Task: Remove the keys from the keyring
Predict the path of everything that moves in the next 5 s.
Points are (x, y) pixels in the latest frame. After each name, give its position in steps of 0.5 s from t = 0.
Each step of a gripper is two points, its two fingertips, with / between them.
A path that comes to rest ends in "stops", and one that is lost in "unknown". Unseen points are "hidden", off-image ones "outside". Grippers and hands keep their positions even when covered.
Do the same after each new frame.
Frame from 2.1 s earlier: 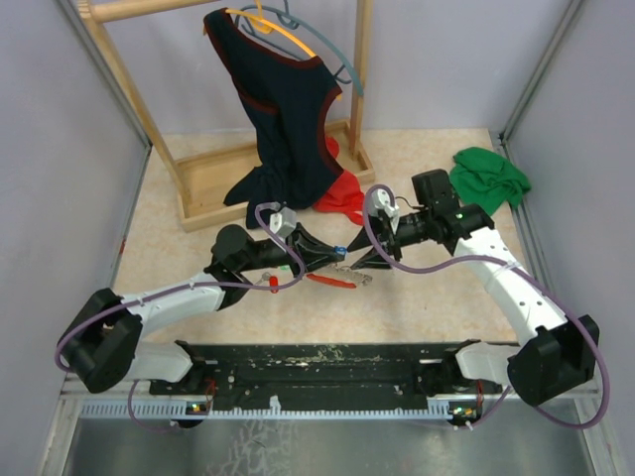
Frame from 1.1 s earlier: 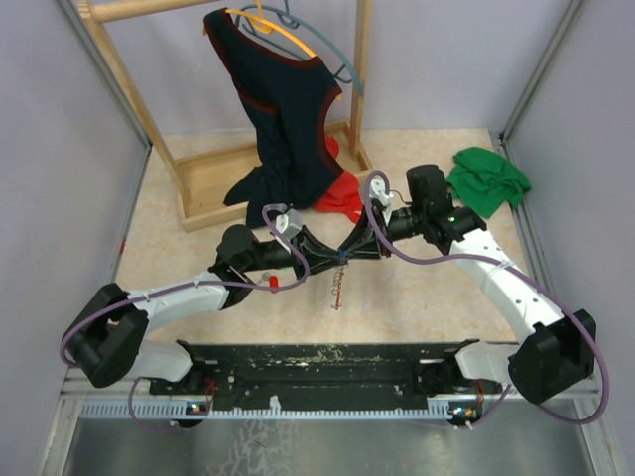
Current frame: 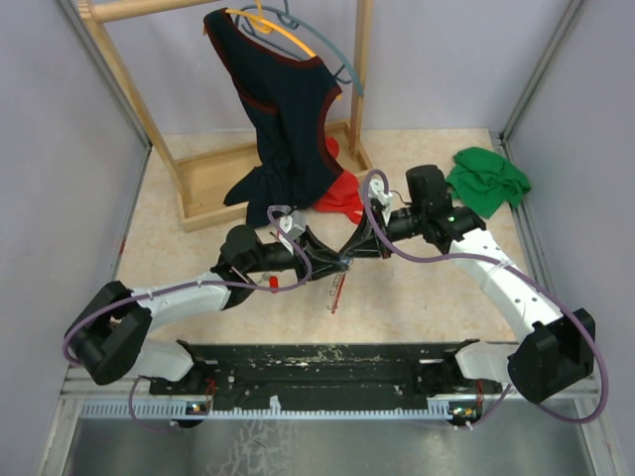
metal keyring holder with red handle: (338, 286) (340, 285) (341, 285) (345, 286) (350, 289) stops
robot's left gripper: (348, 261)/(348, 266) (348, 263)/(348, 263) (348, 263)/(348, 263) (345, 260)/(346, 267) (324, 267)/(328, 287) (320, 264)/(327, 287) (323, 263)/(329, 283) (333, 266)/(336, 276) (345, 268)/(346, 274) (349, 275)/(349, 282) (351, 274)/(351, 280)
robot's right gripper: (339, 255)/(339, 254) (340, 260)/(338, 251) (338, 257)/(337, 254) (338, 258)/(337, 257) (346, 262)/(346, 262) stops

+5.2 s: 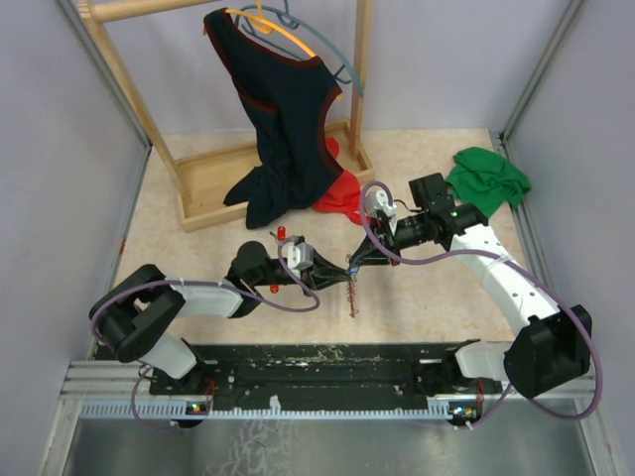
robot's left gripper: (351, 276)/(351, 278) (348, 276)/(348, 276) (341, 267)/(341, 267) (339, 269)/(339, 269) (340, 279)/(341, 281) (336, 276)/(339, 284) (335, 261)/(338, 273) (348, 267)/(348, 277) (351, 274)/(351, 282) stops

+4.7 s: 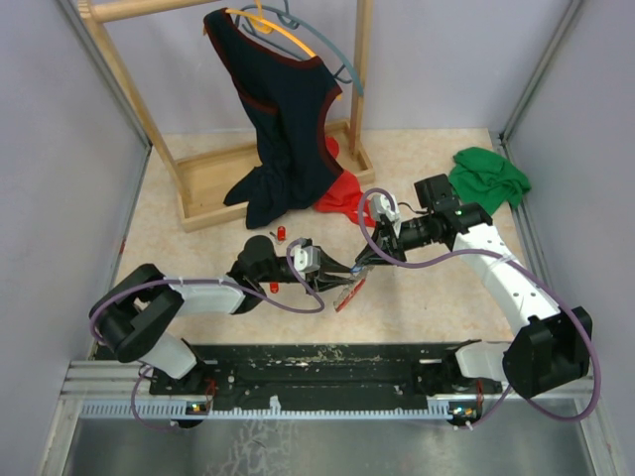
metal keyring holder with red handle: (353, 285) (353, 286) (353, 287) (354, 288) (357, 287) (352, 282) (349, 278) (345, 278) (334, 274) (302, 257) (291, 267)
key with blue tag: (356, 268) (356, 268) (356, 269) (356, 269) (358, 268) (363, 266) (362, 268) (362, 263) (357, 255) (330, 257) (298, 253)
robot's left gripper: (354, 273)/(354, 281) (355, 274)/(355, 279) (355, 276)/(355, 278) (355, 278)/(355, 280) (355, 279)/(355, 279) (349, 275)/(349, 275) (346, 268)/(346, 268) (344, 268)/(344, 268) (330, 262)/(330, 262) (295, 249)/(295, 249) (282, 256)/(282, 256)
robot's right gripper: (356, 262)/(356, 261) (356, 262)/(356, 261) (356, 262)/(356, 261) (356, 262)/(356, 261) (357, 263)/(357, 262) (363, 259)/(363, 259) (361, 265)/(360, 264) (361, 259)/(361, 258) (359, 247)/(359, 246) (323, 252)/(323, 251) (294, 242)/(302, 235)

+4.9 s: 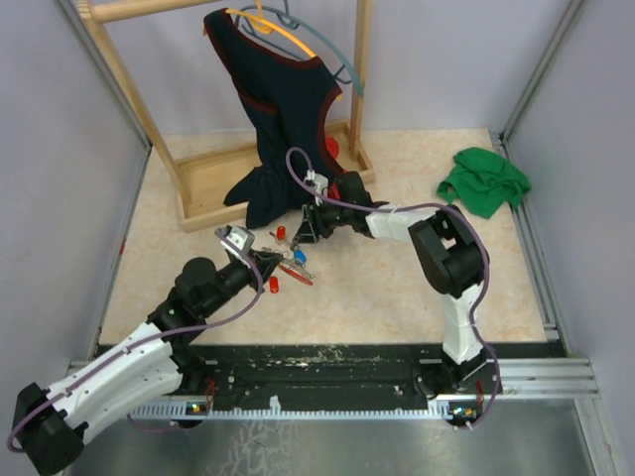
metal keyring holder with red handle: (290, 267) (299, 267) (282, 255) (234, 254) (226, 268) (223, 279) stops
robot's left gripper: (282, 255)/(282, 255) (287, 257)/(287, 257) (274, 246)/(274, 246) (226, 249)/(226, 249) (204, 244)/(218, 228) (225, 217)/(248, 221) (220, 192)/(245, 209) (224, 194)/(249, 213) (229, 200)/(253, 219) stops
robot's right gripper: (293, 241)/(300, 236) (320, 245)/(325, 228) (384, 223)/(397, 197) (381, 231)/(393, 205) (381, 231)/(393, 206) (388, 205)/(414, 184) (398, 160)/(431, 146) (398, 162)/(429, 149) (397, 167)/(426, 150) (393, 172)/(421, 155) (394, 172)/(421, 155)

